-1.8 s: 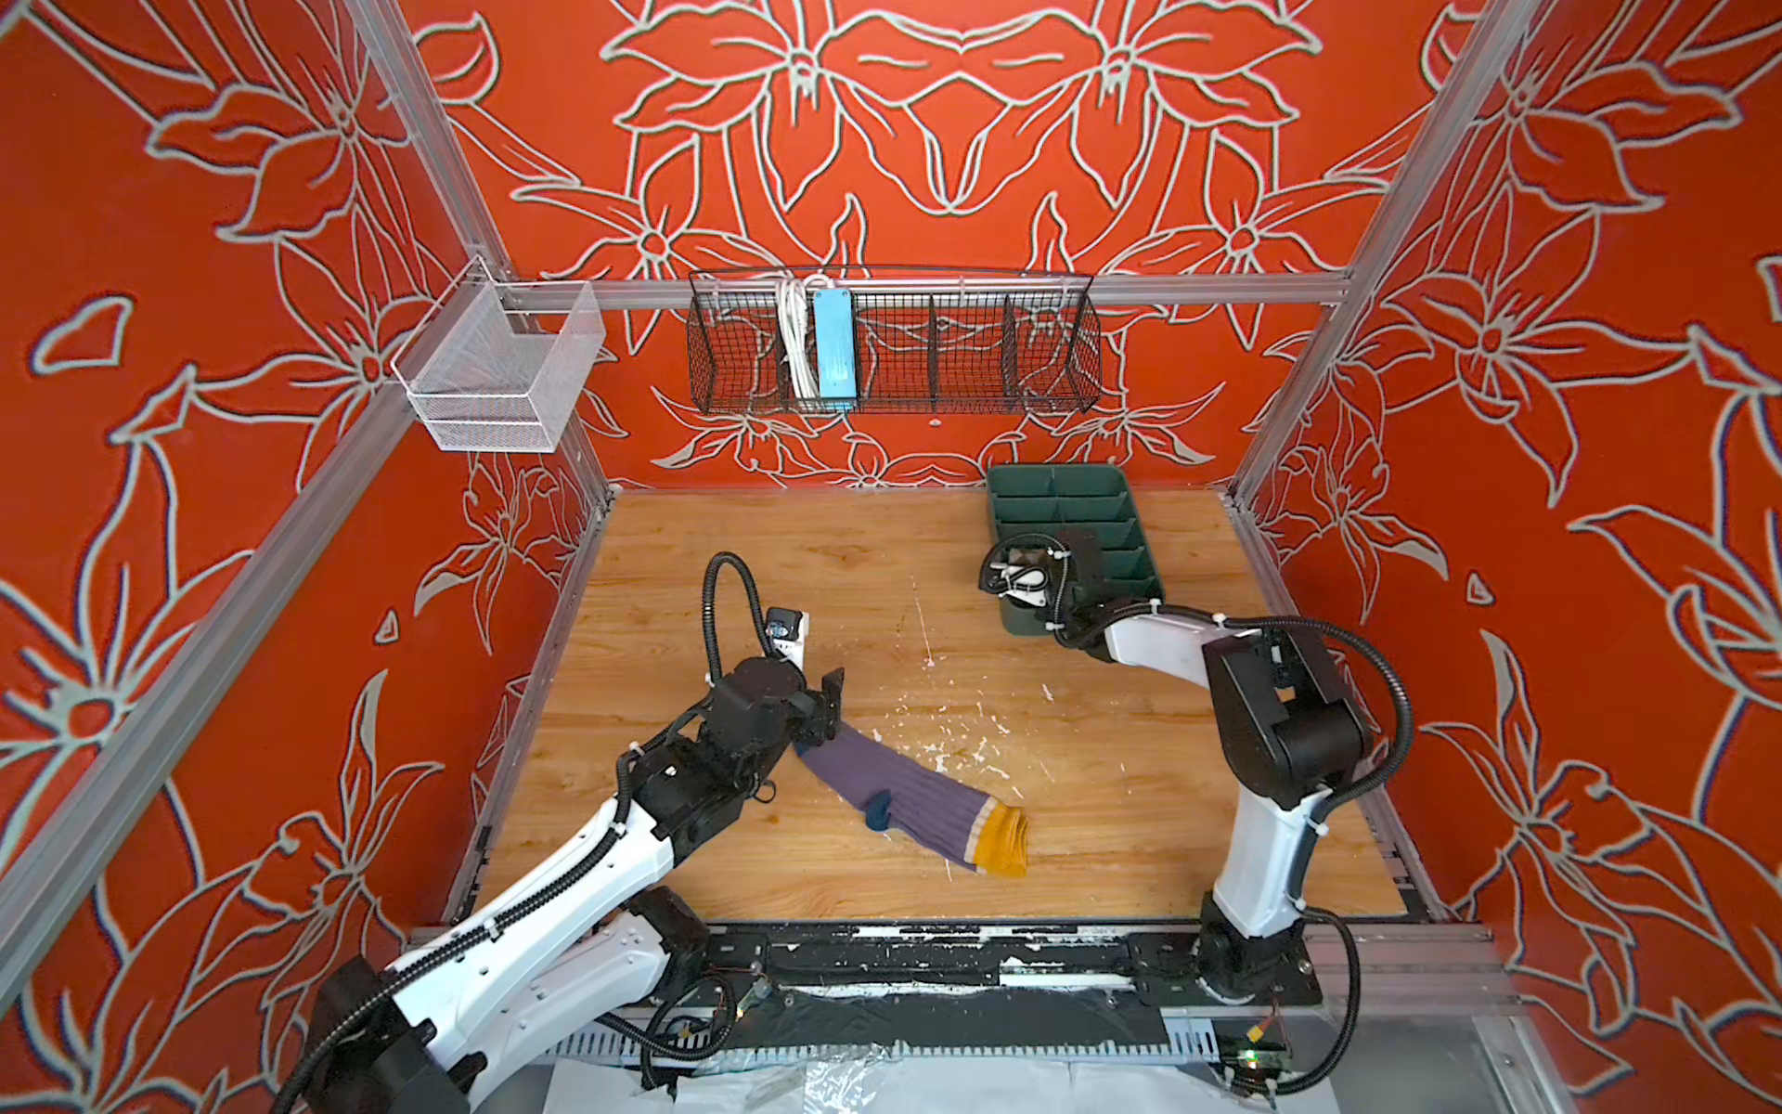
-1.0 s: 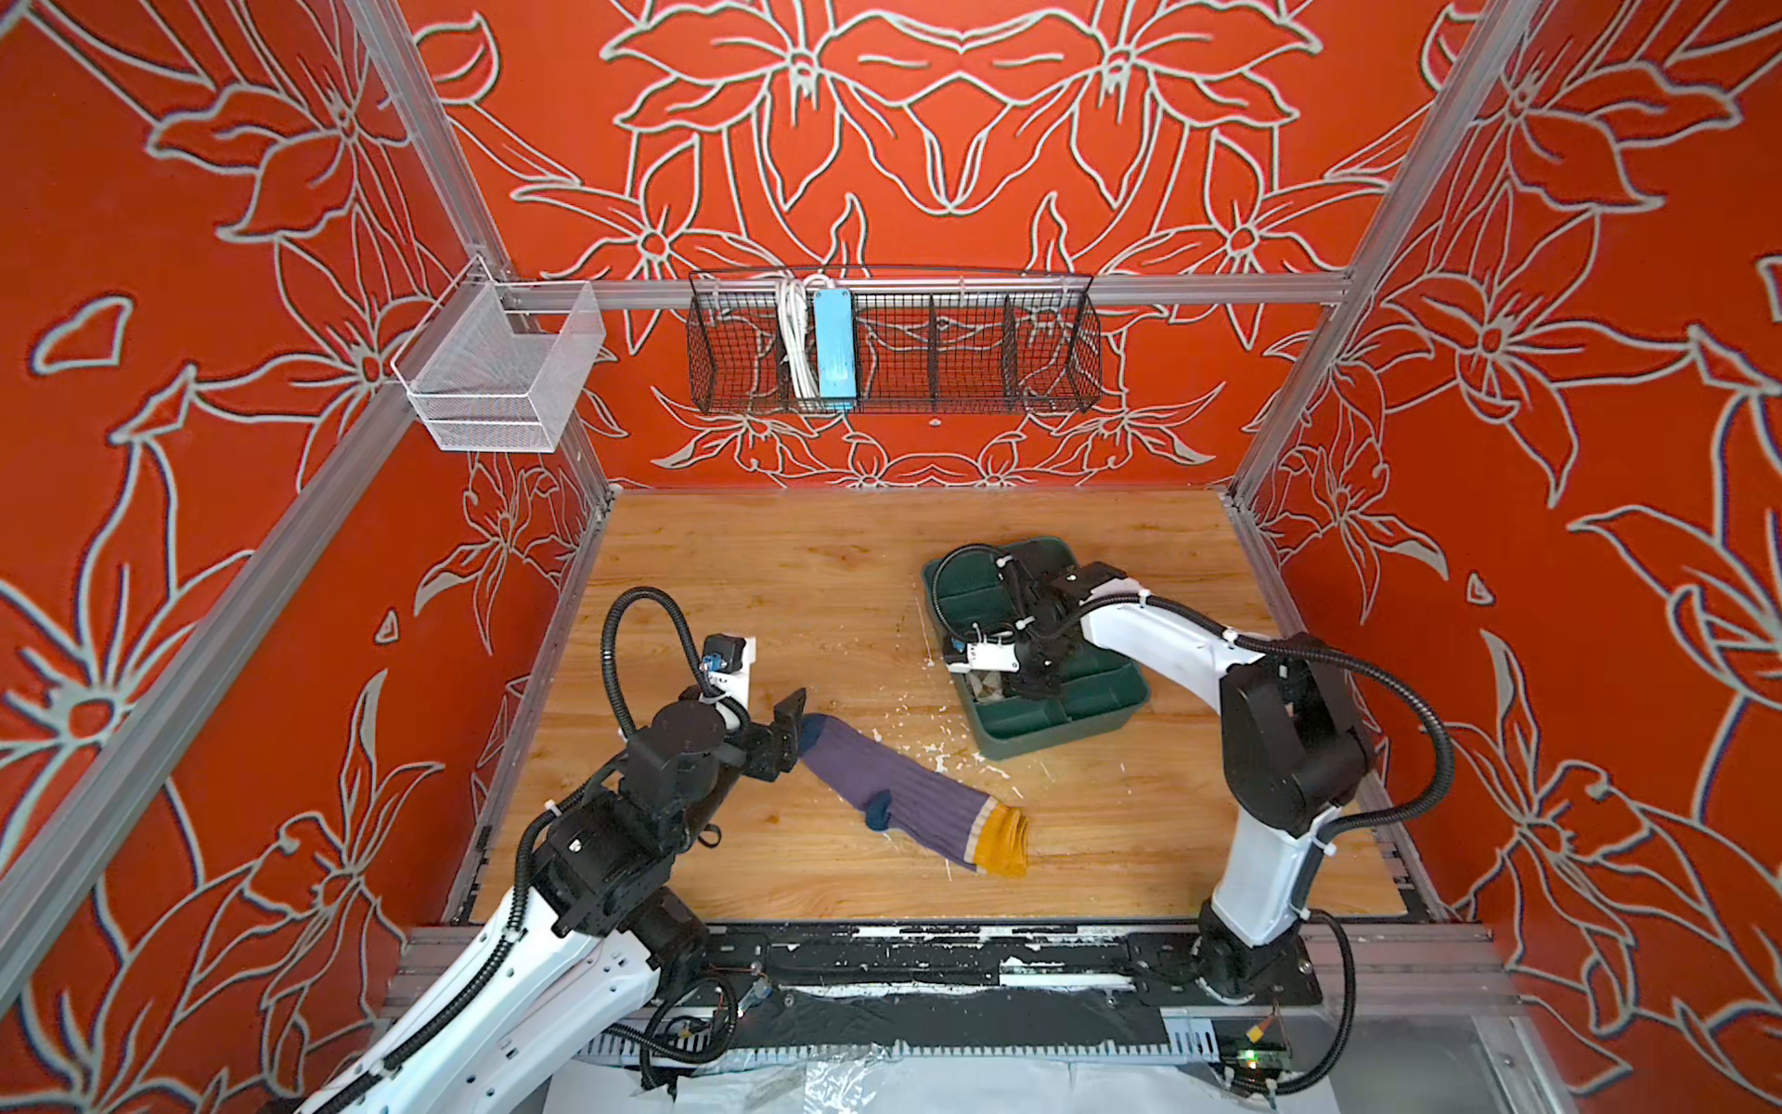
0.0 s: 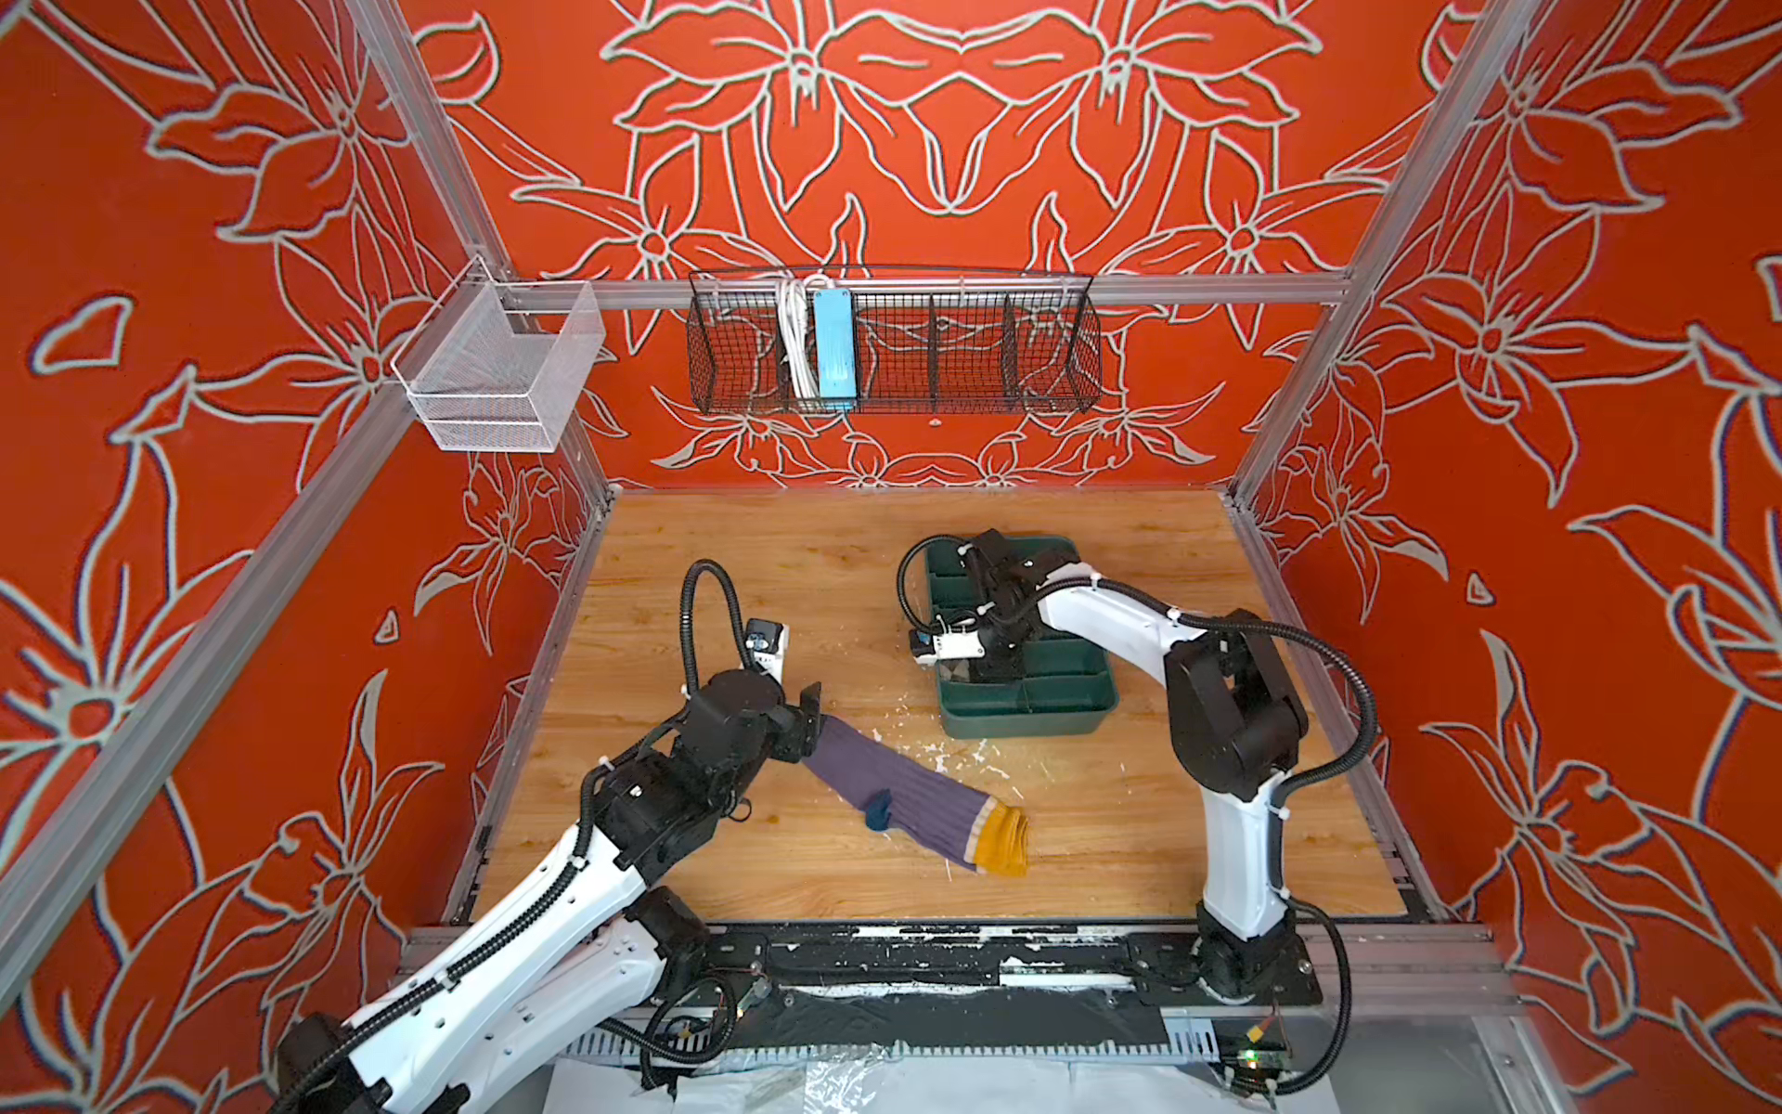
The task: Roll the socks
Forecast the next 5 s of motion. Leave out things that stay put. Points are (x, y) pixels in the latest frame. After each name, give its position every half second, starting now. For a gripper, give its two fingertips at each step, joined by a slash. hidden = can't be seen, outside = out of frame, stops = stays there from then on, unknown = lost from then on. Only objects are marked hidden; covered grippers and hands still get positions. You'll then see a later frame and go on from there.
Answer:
green compartment tray: (1019, 635) (1019, 635) (1019, 635) (1019, 635) (1019, 635) (1019, 635) (1019, 635) (1024, 635) (1092, 658) (1173, 684) (1177, 680)
rolled brown argyle sock: (969, 666) (969, 666) (969, 666) (969, 666) (969, 666) (969, 666) (969, 666) (978, 666) (1046, 684) (1119, 705) (1122, 705)
left gripper: (819, 682)/(810, 744) (819, 671)/(810, 735) (821, 689)/(820, 727) (841, 686)/(839, 727) (848, 676)/(846, 726) (829, 681)/(832, 727) (809, 694)/(816, 737) (802, 702)/(810, 744) (805, 704)/(814, 747) (815, 709)/(824, 751) (827, 706)/(842, 742)
right gripper: (961, 657)/(977, 674) (977, 643)/(1002, 660) (1057, 598)/(1072, 644) (1085, 618)/(1090, 666) (1080, 650)/(1081, 692) (977, 616)/(985, 655) (906, 601)/(919, 631) (905, 617)/(919, 644) (965, 639)/(979, 664) (1030, 636)/(1043, 667) (1005, 668)/(1019, 709)

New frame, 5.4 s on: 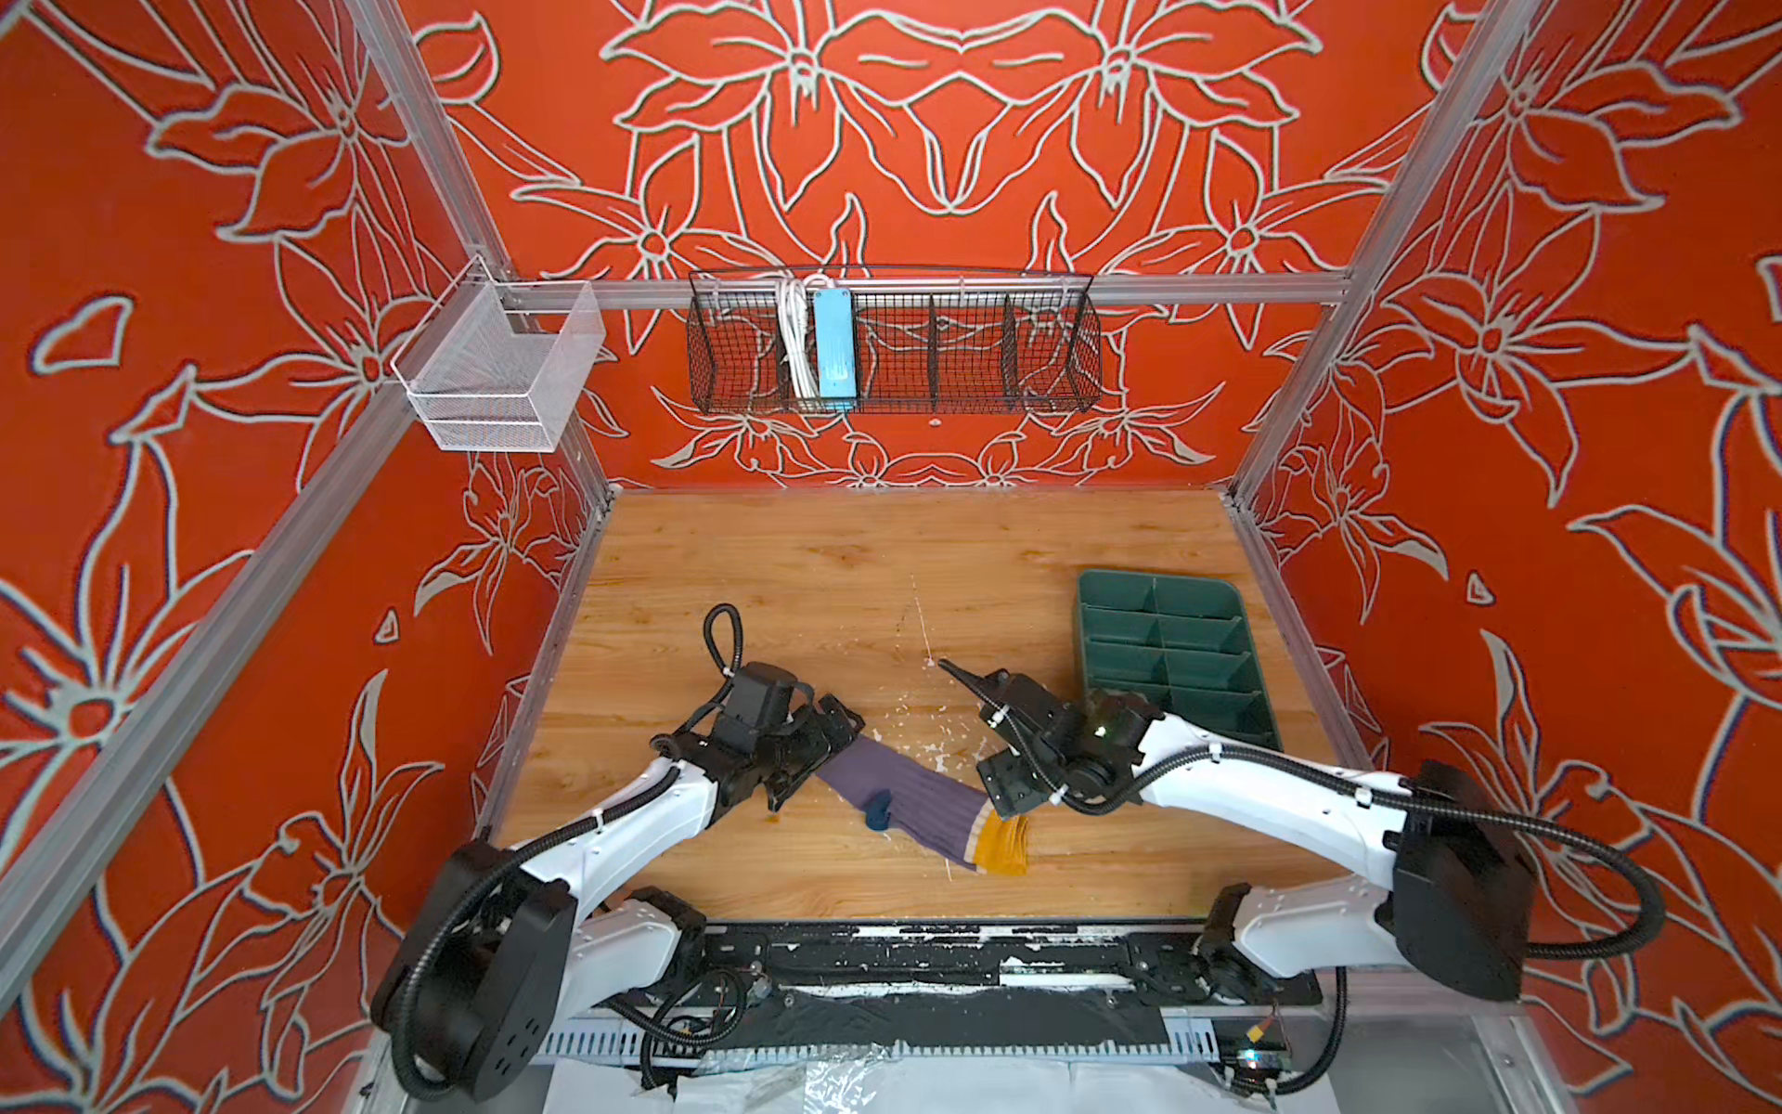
purple sock with yellow cuff: (908, 791) (916, 783) (919, 758) (916, 755) (919, 763) (936, 749) (930, 699) (927, 696) (922, 701) stops
left gripper: (838, 699)/(860, 727) (849, 676)/(873, 701) (872, 627)/(894, 654) (869, 618)/(891, 646) (919, 643)/(936, 677) (944, 632)/(963, 663) (941, 596)/(958, 629) (894, 626)/(902, 668) (859, 652)/(860, 700) (852, 657)/(849, 710) (833, 732)/(880, 763)
right gripper: (983, 774)/(1002, 813) (988, 800)/(1005, 832) (986, 802)/(1002, 833) (980, 805)/(997, 835) (969, 788)/(983, 822) (975, 816)/(991, 855) (972, 797)/(1000, 841) (958, 765)/(979, 799) (942, 764)/(959, 793) (925, 794)/(941, 824) (961, 735)/(988, 774)

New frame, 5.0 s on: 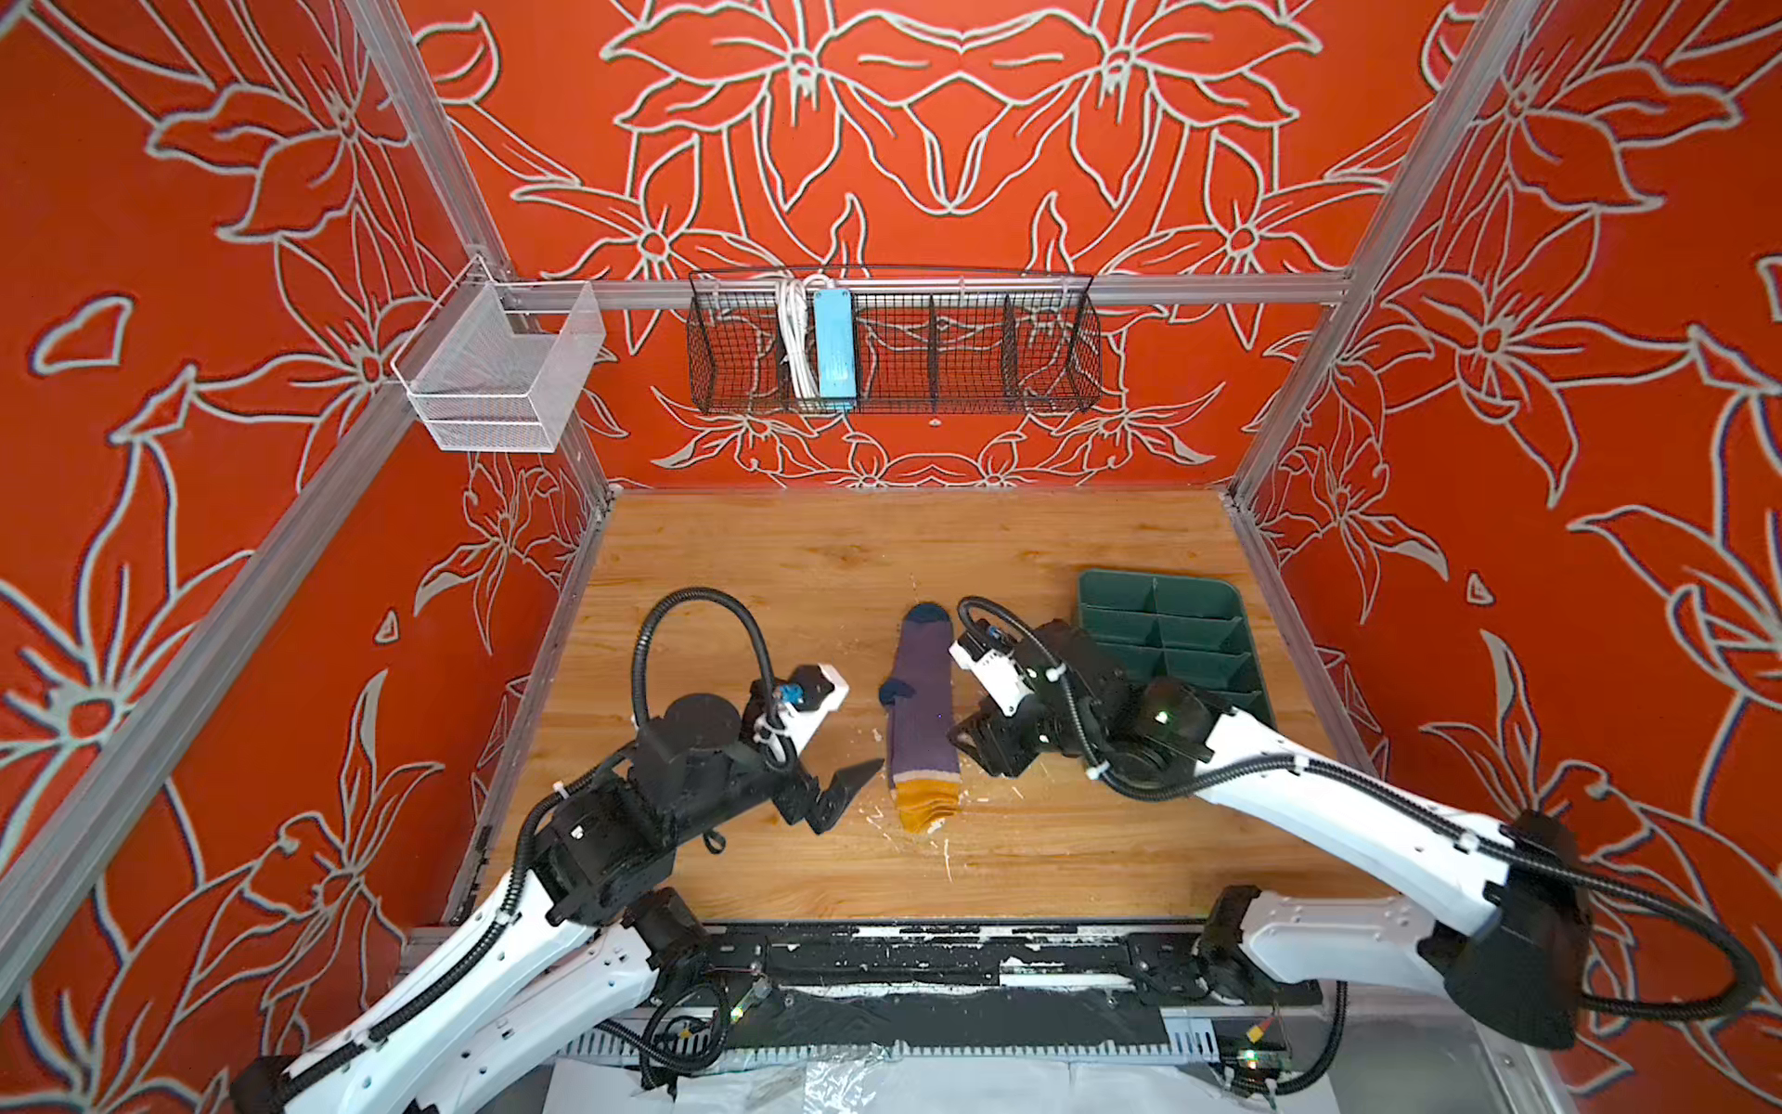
left gripper: (833, 732)/(880, 763) (838, 727)/(874, 819) (840, 725)/(874, 819) (828, 713)/(859, 804) (834, 754)/(867, 830) (873, 810)/(890, 864) (894, 795)/(910, 840) (916, 779)/(930, 816) (919, 768)/(935, 804) (909, 789)/(921, 824) (904, 791)/(916, 822)
right gripper: (961, 735)/(988, 774) (972, 827)/(997, 855) (940, 819)/(965, 847) (930, 810)/(955, 840) (924, 802)/(940, 831) (923, 795)/(934, 823) (929, 788)/(943, 814) (935, 781)/(951, 806) (944, 768)/(962, 793) (965, 740)/(987, 762) (958, 775)/(981, 786)

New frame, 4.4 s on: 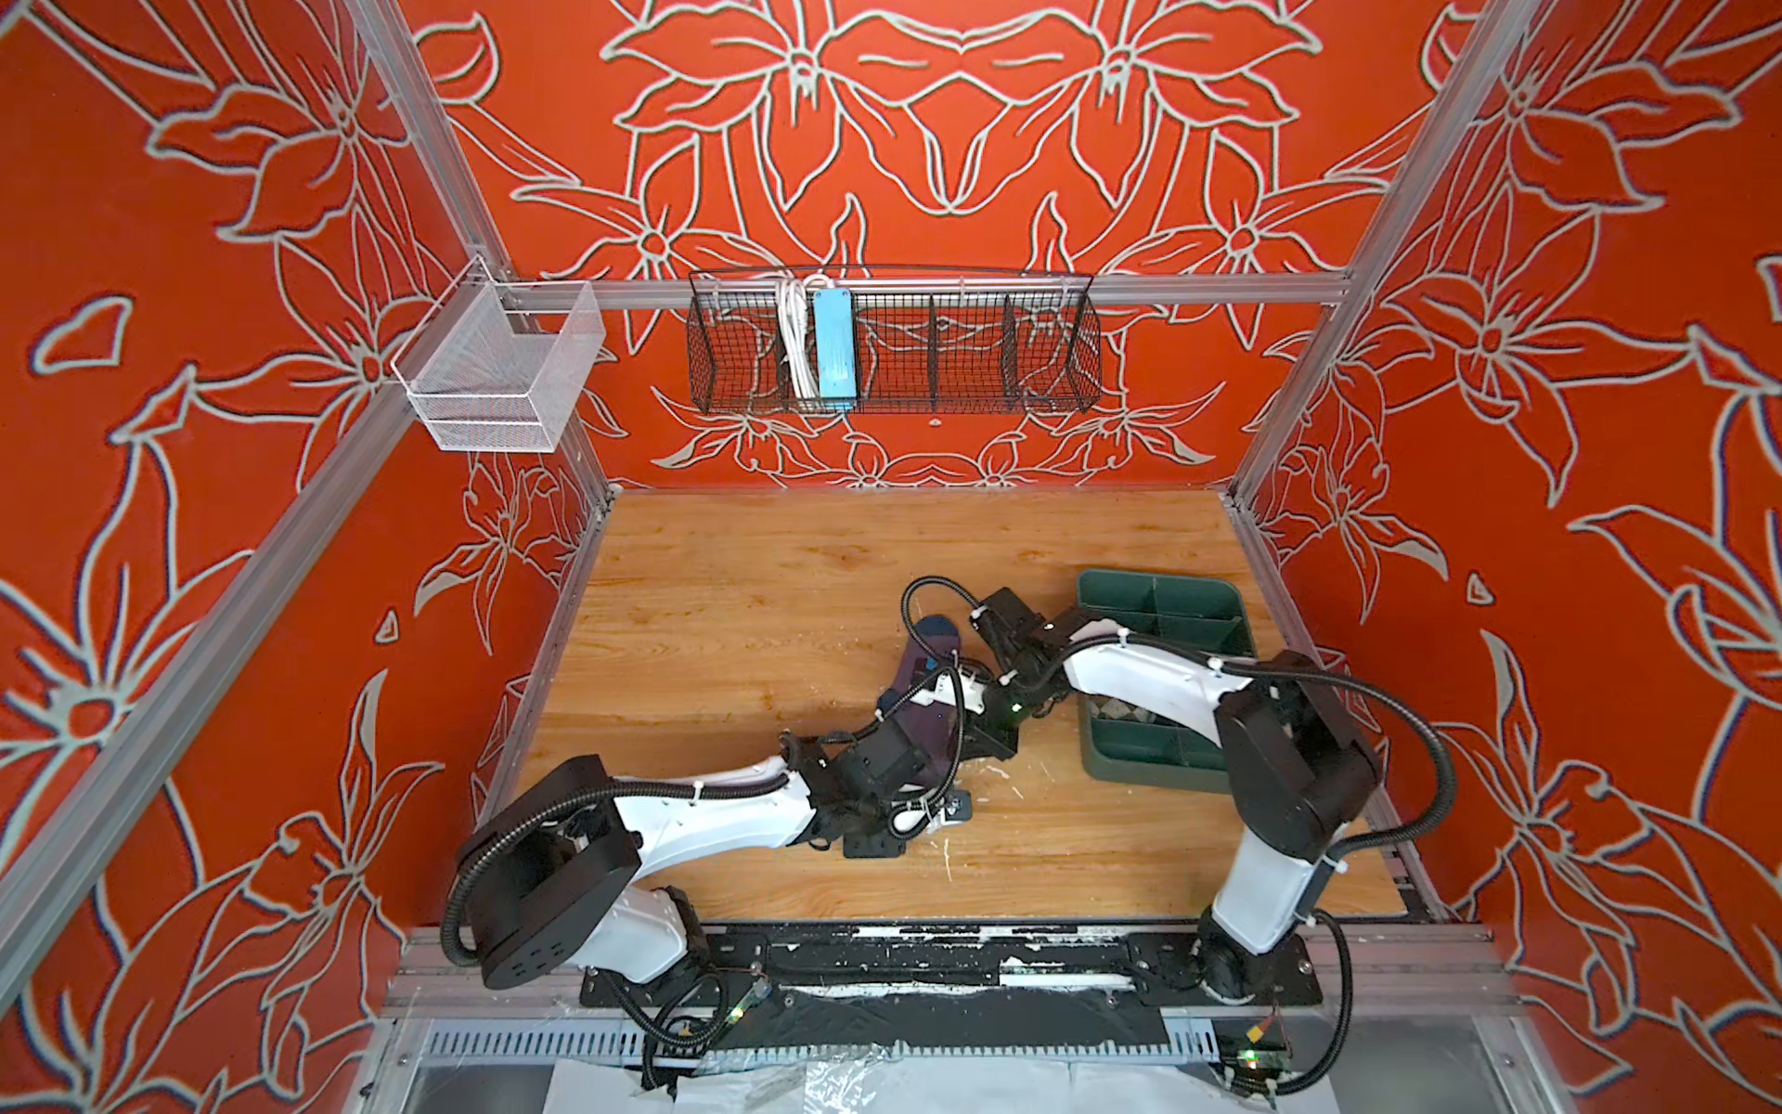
left gripper: (910, 788)/(922, 824) (905, 790)/(917, 822) (900, 792)/(912, 820) (896, 793)/(907, 818) (893, 787)/(904, 812) (884, 771)/(895, 799) (852, 746)/(869, 797) (834, 737)/(856, 804) (870, 758)/(887, 814) (906, 778)/(919, 824) (923, 791)/(935, 830)
right gripper: (966, 732)/(988, 758) (959, 768)/(982, 781) (952, 804)/(977, 805) (944, 829)/(969, 821) (932, 813)/(955, 803) (917, 794)/(940, 778) (919, 803)/(937, 809) (926, 817)/(940, 847) (935, 807)/(950, 836) (944, 797)/(960, 825) (970, 822)/(1005, 813)

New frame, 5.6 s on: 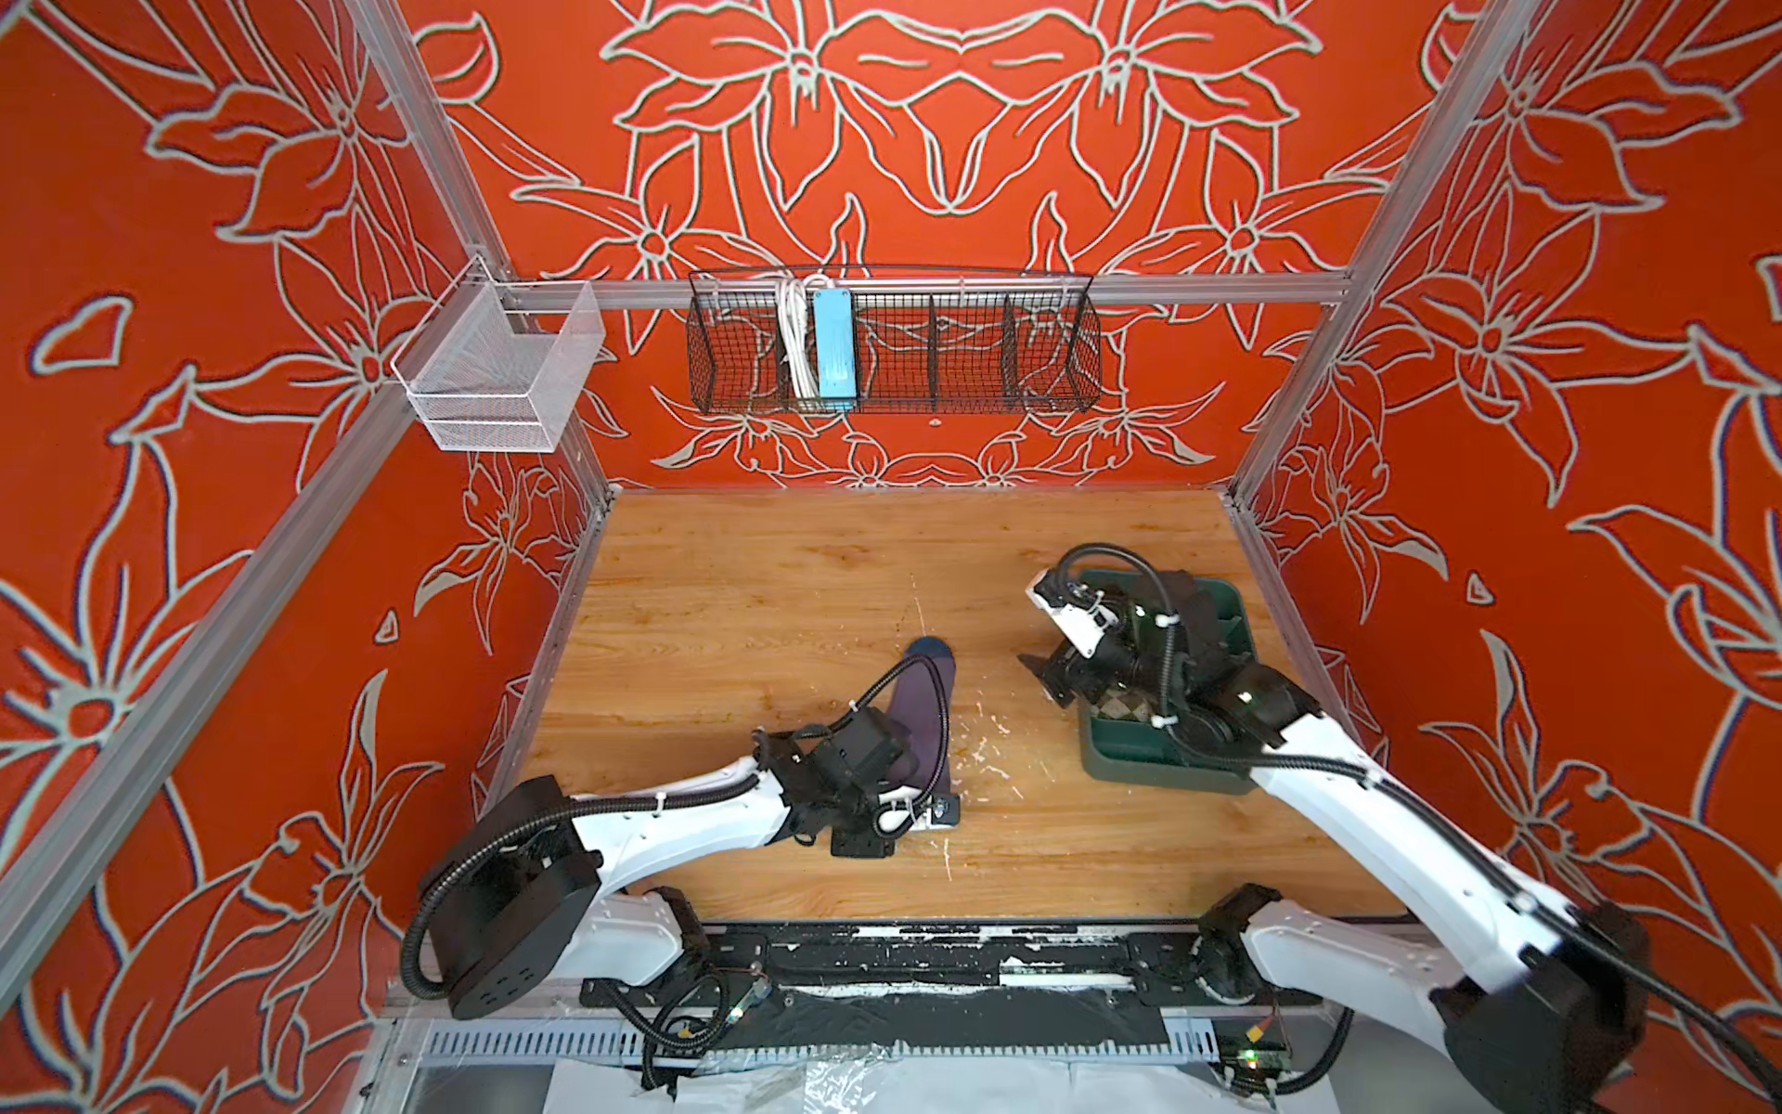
left gripper: (897, 797)/(902, 833) (888, 810)/(894, 841) (888, 808)/(894, 839) (888, 808)/(894, 838) (886, 803)/(892, 834) (868, 740)/(873, 777) (757, 635)/(771, 724) (846, 793)/(855, 847) (899, 827)/(907, 872) (926, 818)/(934, 861) (928, 822)/(933, 861)
right gripper: (1019, 657)/(1064, 702) (1000, 719)/(1019, 783) (950, 808)/(989, 820) (928, 829)/(977, 823) (918, 827)/(966, 817) (932, 841)/(961, 863) (927, 838)/(944, 863) (923, 831)/(935, 859) (926, 821)/(942, 849) (943, 790)/(962, 815) (980, 753)/(1013, 774)

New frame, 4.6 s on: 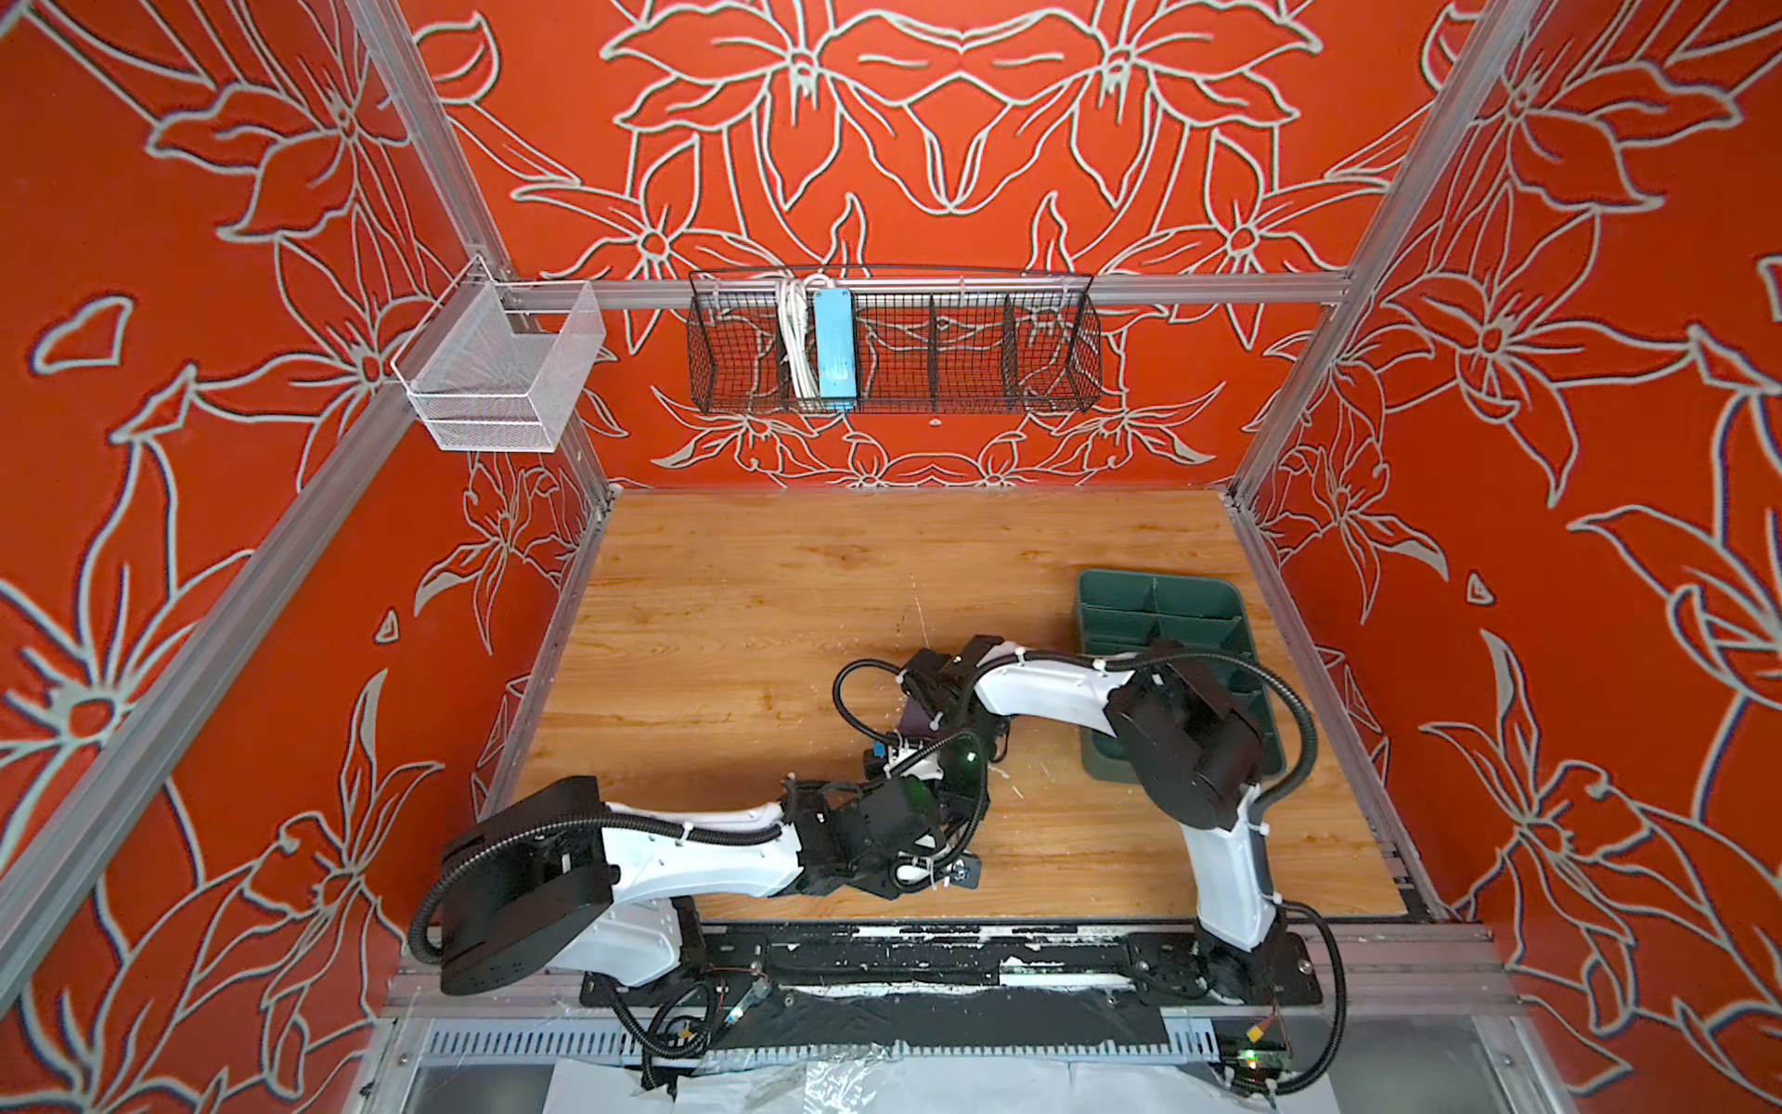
left gripper: (930, 816)/(938, 858) (928, 823)/(931, 862) (913, 830)/(922, 863) (927, 819)/(936, 849) (927, 819)/(936, 849) (927, 805)/(938, 833) (927, 805)/(938, 833) (919, 799)/(930, 827) (898, 793)/(907, 823) (878, 782)/(889, 818) (873, 786)/(890, 839)
right gripper: (947, 783)/(966, 808) (988, 745)/(1024, 766) (1052, 668)/(1083, 719) (1028, 780)/(1061, 833) (952, 847)/(997, 833) (952, 830)/(991, 819) (972, 813)/(1016, 802) (954, 815)/(996, 802) (940, 813)/(975, 794) (937, 824)/(966, 810) (942, 830)/(964, 844)

